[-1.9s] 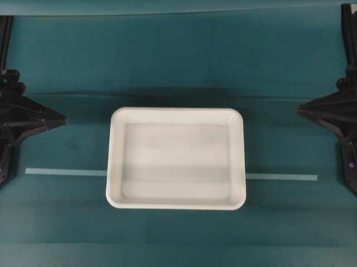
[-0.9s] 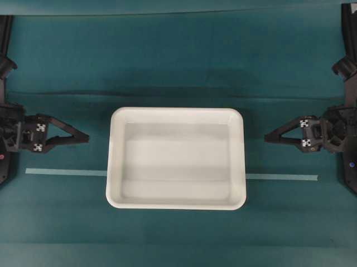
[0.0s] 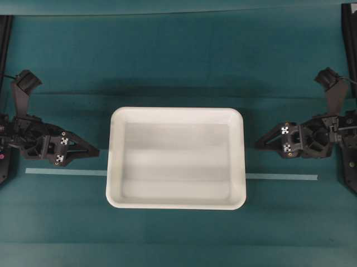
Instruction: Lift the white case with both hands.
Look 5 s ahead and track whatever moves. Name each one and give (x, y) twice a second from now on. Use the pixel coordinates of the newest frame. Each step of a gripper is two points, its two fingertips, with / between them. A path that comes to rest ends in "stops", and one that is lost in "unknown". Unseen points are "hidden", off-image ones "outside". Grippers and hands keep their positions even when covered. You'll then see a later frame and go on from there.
white plastic case: (176, 158) (176, 158) (176, 158) (176, 158) (176, 158) (176, 158) (177, 158) (177, 159) (176, 153) (178, 141) (184, 120)
robot's left gripper: (94, 148)/(107, 157) (95, 145)/(108, 152) (110, 147)/(125, 154) (113, 148)/(128, 154) (111, 152)/(127, 156) (118, 160)/(120, 160) (119, 160)/(121, 160) (119, 161)/(122, 162) (112, 152)/(114, 152) (103, 138)/(105, 137) (100, 118)/(102, 117)
robot's right gripper: (250, 144)/(266, 145) (244, 148)/(259, 151) (230, 147)/(247, 150) (224, 148)/(242, 152) (226, 150)/(244, 156) (233, 154)/(237, 156) (233, 156)/(236, 157) (236, 156)/(239, 158) (238, 149)/(242, 152) (251, 138)/(254, 141) (274, 113)/(277, 117)

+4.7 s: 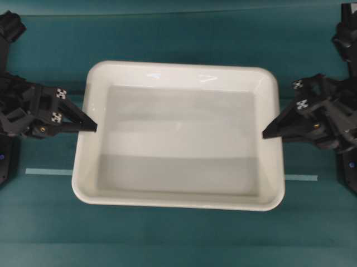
white plastic case: (180, 136) (186, 110) (191, 87) (198, 95) (200, 96) (196, 118) (189, 138) (183, 150) (178, 156) (177, 159) (176, 161)
robot's left gripper: (102, 132)/(105, 132) (96, 102)/(98, 101) (87, 76)/(89, 74) (93, 86)/(95, 84) (96, 88)/(99, 86) (106, 120)/(109, 120) (106, 138)/(108, 138) (109, 151)/(111, 150) (108, 153)/(110, 153) (109, 159)/(111, 159) (110, 162)/(113, 162)
robot's right gripper: (258, 131)/(262, 134) (281, 103)/(284, 108) (308, 78)/(309, 84) (308, 86)/(311, 91) (310, 86)/(312, 91) (279, 114)/(282, 118) (267, 140)/(270, 142) (256, 149)/(259, 151) (243, 157)/(247, 158) (240, 157)/(244, 157) (239, 159)/(243, 160)

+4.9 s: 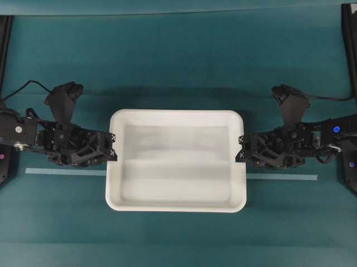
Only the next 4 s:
robot's left gripper: (110, 161)/(112, 161) (111, 162)/(114, 162) (112, 163)/(117, 163) (98, 162)/(123, 163) (100, 151)/(120, 157) (87, 136)/(97, 150) (80, 128)/(83, 148) (63, 110)/(52, 147) (46, 100)/(31, 142)
robot's right gripper: (239, 159)/(243, 160) (239, 158)/(243, 158) (233, 157)/(252, 160) (228, 155)/(251, 159) (228, 147)/(248, 150) (242, 130)/(254, 120) (257, 125)/(261, 103) (293, 126)/(289, 91) (323, 121)/(315, 82)

